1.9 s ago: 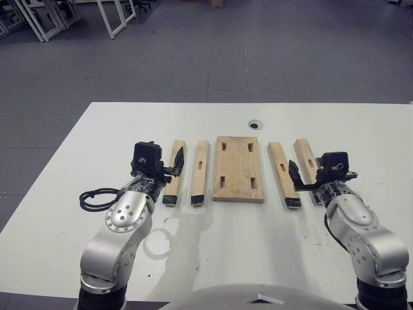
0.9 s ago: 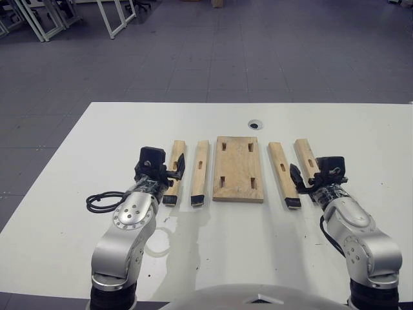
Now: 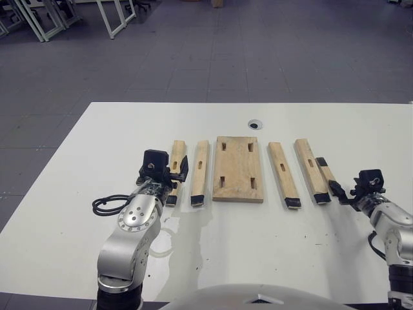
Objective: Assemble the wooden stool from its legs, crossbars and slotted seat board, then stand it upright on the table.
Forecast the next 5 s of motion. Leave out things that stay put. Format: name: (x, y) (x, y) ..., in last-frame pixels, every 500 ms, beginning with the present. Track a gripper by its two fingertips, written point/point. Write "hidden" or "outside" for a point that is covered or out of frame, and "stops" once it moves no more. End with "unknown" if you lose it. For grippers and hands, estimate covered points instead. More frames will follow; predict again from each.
short wooden crossbar with black ends: (328, 176) (328, 176) (333, 167) (345, 131) (300, 135) (256, 138) (220, 141) (218, 140) (186, 141) (162, 144) (161, 152)
left gripper: (156, 152)/(187, 155) (156, 151)/(187, 154) (158, 151)/(188, 154) (166, 145)/(193, 151) (186, 140)/(206, 143) (206, 134)/(219, 136) (222, 130)/(228, 130) (218, 128)/(224, 129) (183, 130)/(189, 131) (156, 135)/(164, 136) (155, 142)/(163, 143)
right gripper: (329, 181)/(356, 178) (326, 188)/(348, 185) (330, 177)/(343, 175) (342, 144)/(354, 141) (301, 150)/(313, 145) (260, 156)/(271, 149) (228, 161)/(239, 152) (228, 162)/(243, 150) (237, 162)/(262, 148) (244, 161)/(276, 147) (245, 160)/(277, 146)

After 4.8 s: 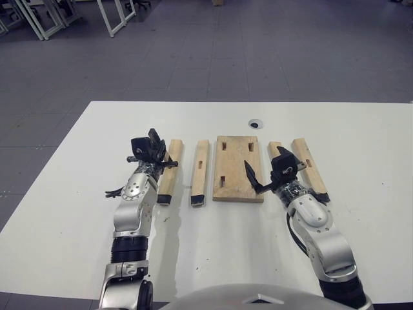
short wooden crossbar with black ends: (161, 149) (160, 157) (163, 161) (165, 161) (165, 161) (166, 162) (167, 163) (165, 163) (151, 128) (164, 72) (216, 72)
slotted wooden leg: (170, 172) (169, 180) (171, 184) (173, 184) (172, 184) (173, 184) (173, 184) (172, 185) (168, 151) (197, 98) (256, 97)
left gripper: (156, 139)/(163, 140) (155, 148)/(162, 148) (153, 148)/(164, 147) (137, 104)/(163, 104) (126, 77)/(160, 78) (121, 59)/(153, 58) (141, 142)/(170, 143) (158, 201)/(179, 203) (158, 168)/(174, 168) (181, 128)/(197, 126) (224, 137)/(235, 138)
right gripper: (245, 160)/(277, 147) (246, 159)/(278, 146) (246, 158)/(278, 145) (246, 159)/(279, 145) (246, 158)/(279, 146) (247, 158)/(280, 146) (249, 161)/(281, 150) (250, 162)/(282, 150) (256, 151)/(288, 141) (253, 124)/(273, 125) (241, 108)/(238, 118)

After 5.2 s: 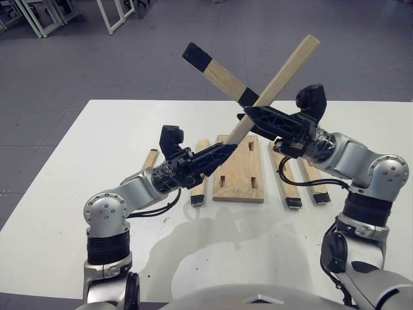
slotted wooden seat board: (237, 169) (237, 169) (237, 169) (237, 171) (229, 181) (214, 194) (210, 201) (212, 203) (215, 205) (216, 207) (228, 205)
short wooden crossbar with black ends: (222, 76) (228, 81) (264, 68) (281, 61) (265, 81) (237, 118) (223, 141) (221, 147) (225, 145) stops
slotted wooden leg: (262, 101) (268, 109) (297, 95) (310, 87) (294, 100) (265, 127) (253, 144) (253, 148) (255, 145) (260, 148) (260, 143)
slotted wooden leg: (200, 172) (200, 172) (200, 172) (200, 172) (196, 172) (190, 172) stops
left gripper: (225, 143)/(237, 145) (223, 150)/(229, 154) (216, 151)/(227, 172) (217, 159)/(225, 187) (211, 169)/(212, 199) (196, 178)/(192, 210) (193, 185)/(187, 218) (197, 188)/(193, 222) (200, 190)/(196, 223) (201, 190)/(197, 223) (201, 194)/(210, 227)
right gripper: (244, 108)/(237, 116) (247, 116)/(243, 120) (274, 101)/(271, 106) (286, 92)/(284, 98) (272, 109)/(273, 110) (247, 140)/(255, 133) (237, 161)/(246, 150) (237, 167)/(247, 153) (241, 165)/(249, 151) (250, 188)/(254, 176) (296, 154)/(319, 141)

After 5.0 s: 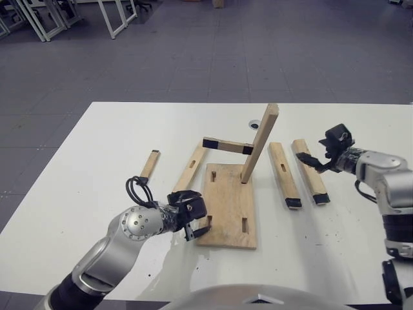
slotted wooden seat board: (228, 205) (231, 206) (231, 206) (231, 206) (231, 206) (231, 206) (231, 206) (232, 208) (243, 213) (248, 215) (247, 214)
short wooden crossbar with black ends: (228, 146) (225, 147) (225, 147) (225, 147) (225, 147) (225, 147) (225, 147) (226, 148) (227, 155) stops
slotted wooden leg: (310, 170) (310, 170) (337, 102) (275, 114) (220, 143) (201, 136) (175, 133) (169, 144) (181, 158) (190, 165) (194, 161)
left gripper: (201, 194)/(210, 227) (204, 185)/(218, 217) (215, 168)/(229, 194) (227, 142)/(236, 159) (232, 135)/(235, 143) (217, 132)/(221, 135) (191, 132)/(197, 137) (186, 143)/(193, 152) (196, 157)/(202, 167) (204, 164)/(210, 175) (206, 160)/(213, 172)
right gripper: (296, 154)/(319, 141) (300, 183)/(321, 177) (327, 121)/(348, 122) (284, 142)/(297, 136) (243, 176)/(251, 162) (249, 171)/(253, 157) (260, 187)/(268, 174) (252, 223)/(269, 206) (265, 225)/(278, 204) (274, 222)/(285, 201) (271, 221)/(283, 201)

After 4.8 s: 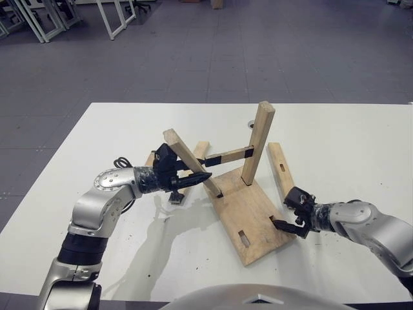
short wooden crossbar with black ends: (229, 156) (229, 155) (230, 154) (231, 155) (231, 155) (232, 156) (234, 155) (238, 154) (243, 153) stops
slotted wooden leg: (258, 143) (258, 142) (259, 142) (261, 143) (261, 143) (262, 144) (265, 144) (270, 144) (276, 145) stops
slotted wooden leg: (192, 163) (196, 158) (199, 155) (200, 155) (199, 155) (200, 156) (202, 155) (206, 151) (211, 148) (214, 145) (214, 145)
left gripper: (205, 161)/(212, 174) (207, 158)/(214, 170) (208, 156)/(216, 168) (209, 156)/(217, 169) (209, 156)/(216, 169) (210, 156)/(216, 169) (212, 154)/(217, 169) (215, 151)/(220, 170) (218, 148)/(222, 171) (203, 134)/(209, 160) (196, 85)/(210, 100)
right gripper: (272, 222)/(284, 201) (270, 221)/(282, 201) (268, 219)/(280, 199) (243, 174)/(253, 162) (218, 133)/(227, 129) (224, 152)/(233, 148) (259, 201)/(263, 194) (255, 212)/(258, 205) (250, 223)/(252, 215) (245, 227)/(247, 216) (241, 222)/(246, 209)

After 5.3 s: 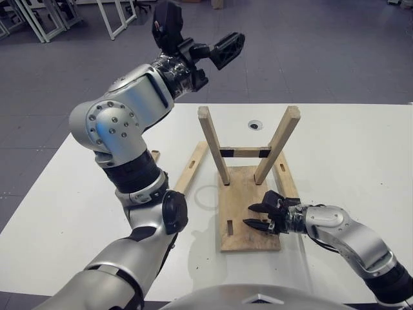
short wooden crossbar with black ends: (148, 168) (148, 168) (148, 168) (148, 168) (148, 168) (153, 167) (173, 89) (239, 93) (260, 106) (290, 135) (289, 145)
left gripper: (226, 42)/(244, 36) outside outside (134, 168)/(160, 165) (137, 170)/(157, 173) (145, 173)/(155, 175) (161, 107)/(176, 110) (218, 112)/(233, 121) (203, 117)/(223, 125) (175, 132)/(200, 136) (174, 144)/(198, 146)
right gripper: (243, 220)/(248, 208) (243, 218)/(248, 206) (243, 216)/(248, 204) (258, 203)/(267, 192) (255, 205)/(263, 194) (253, 201)/(261, 190) (237, 128)/(246, 125) (229, 72)/(234, 80) (251, 91)/(256, 98) (283, 124)/(289, 127) (285, 137)/(292, 136)

